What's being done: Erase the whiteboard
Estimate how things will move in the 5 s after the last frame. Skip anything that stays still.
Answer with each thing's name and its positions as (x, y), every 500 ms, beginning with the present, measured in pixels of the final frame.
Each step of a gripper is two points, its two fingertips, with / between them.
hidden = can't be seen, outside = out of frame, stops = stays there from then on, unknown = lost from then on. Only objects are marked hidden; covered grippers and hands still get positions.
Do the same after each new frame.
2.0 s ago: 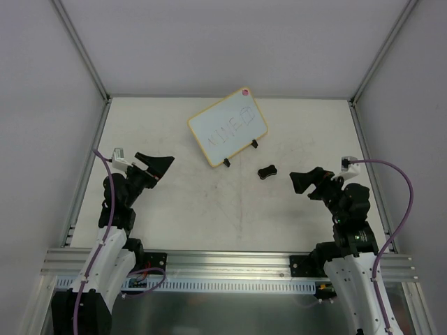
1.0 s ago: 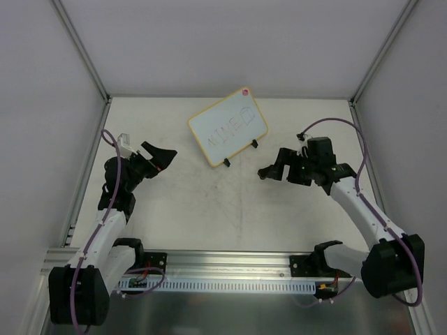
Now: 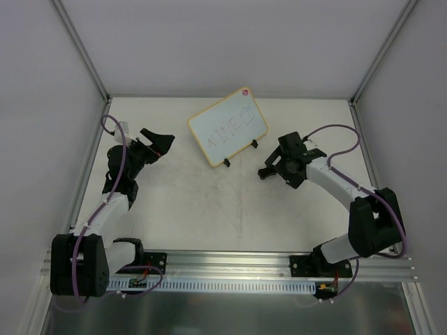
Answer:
black bone-shaped eraser: (267, 172) (267, 172) (267, 172) (267, 171) (266, 166) (256, 147) (232, 129) (223, 134) (216, 138) (210, 143) (211, 144)
robot's left gripper: (160, 144)/(173, 136) (158, 144)/(171, 136) (158, 144)/(171, 136) (158, 145)/(171, 136) (157, 145)/(171, 137) (165, 144)/(178, 138) (177, 124)/(187, 121) (187, 119)/(192, 117) (192, 120)/(193, 120) stops
robot's right gripper: (268, 165)/(286, 181) (263, 161)/(277, 178) (265, 166)/(274, 178) (267, 169)/(271, 175) (266, 164)/(270, 168) (254, 144)/(260, 146) (229, 127)/(235, 127) (220, 130)/(226, 128) (212, 129)/(217, 127) (208, 141)/(213, 139) (207, 141)/(212, 139)

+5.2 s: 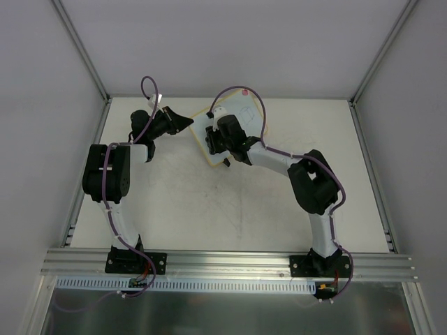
black bone-shaped eraser: (211, 145) (211, 145) (211, 140) (211, 133) (211, 132) (212, 138) (212, 144) (217, 138) (228, 123) (244, 111) (249, 110)
robot's right gripper: (208, 144)/(213, 142) (209, 147)/(214, 145) (208, 138)/(213, 137) (207, 132)/(212, 130) (208, 129)/(213, 127) (212, 147)/(217, 146) (209, 146)/(214, 145) (212, 140)/(216, 139) (224, 121)/(229, 120) (242, 106)/(247, 106) (246, 107)/(251, 107)

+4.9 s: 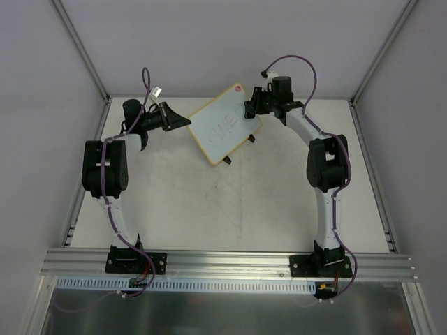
black bone-shaped eraser: (249, 110) (249, 110) (246, 112) (243, 113) (242, 114) (244, 115) (245, 115) (244, 117) (239, 124) (236, 125) (242, 112)
robot's left gripper: (191, 121)/(191, 121) (188, 123)/(188, 123) (187, 127)/(187, 127) (185, 127)/(185, 127) stops
robot's right gripper: (246, 107)/(251, 107) (246, 108)/(250, 107) (243, 103)/(248, 103) (240, 110)/(245, 110) (236, 114)/(240, 113) (227, 120)/(232, 119) (237, 116)/(242, 116) (241, 113)/(245, 113) (233, 124)/(237, 123) (231, 127)/(235, 127) (240, 108)/(244, 107)

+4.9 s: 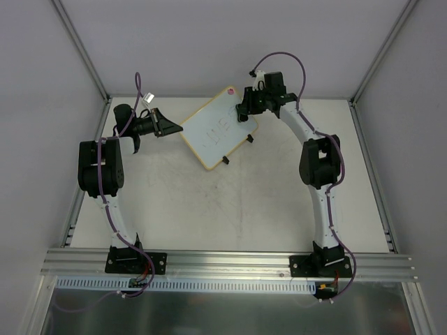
black bone-shaped eraser: (242, 113) (241, 110) (231, 115) (218, 122) (226, 110) (233, 98) (239, 94) (237, 95) (235, 94) (235, 98) (241, 105)
robot's right gripper: (238, 112)/(242, 111) (237, 108)/(242, 107) (228, 112)/(233, 110) (213, 125)/(216, 123) (228, 112)/(233, 110) (230, 95)/(235, 94) (236, 85)/(241, 85) (235, 92)/(239, 92) (232, 90)/(236, 89) (230, 94)/(234, 93) (237, 103)/(241, 101)

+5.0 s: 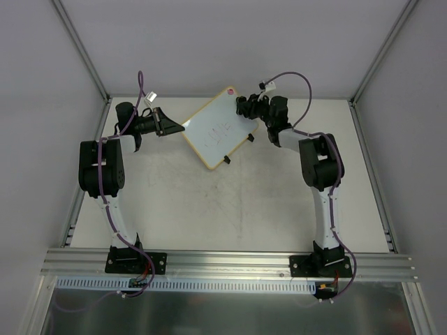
black bone-shaped eraser: (241, 105) (245, 109) (239, 101) (236, 98) (239, 104) (242, 109) (240, 110) (238, 111) (237, 114) (239, 127) (233, 130)
robot's right gripper: (238, 103)/(242, 102) (242, 110)/(246, 109) (235, 97)/(239, 96) (231, 94)/(234, 93) (235, 104)/(239, 102) (238, 107)/(242, 106) (230, 96)/(234, 95) (229, 100)/(233, 99) (233, 112)/(236, 111) (235, 127)/(239, 126) (231, 129)/(235, 128)

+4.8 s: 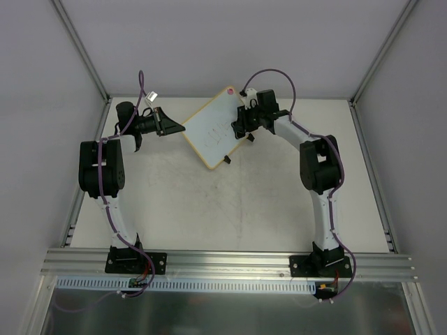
black bone-shaped eraser: (237, 130) (224, 131) (217, 132) (226, 125) (232, 121) (224, 125) (207, 135) (198, 145) (203, 144) (220, 135) (234, 126)
robot's right gripper: (233, 129)/(237, 128) (221, 130)/(225, 128) (212, 131)/(217, 129) (224, 123)/(229, 121) (229, 119)/(233, 118) (221, 124)/(225, 122) (202, 135)/(207, 132) (188, 149)/(192, 146) (199, 146)/(203, 143) (217, 134)/(222, 132) (233, 124)/(237, 122)

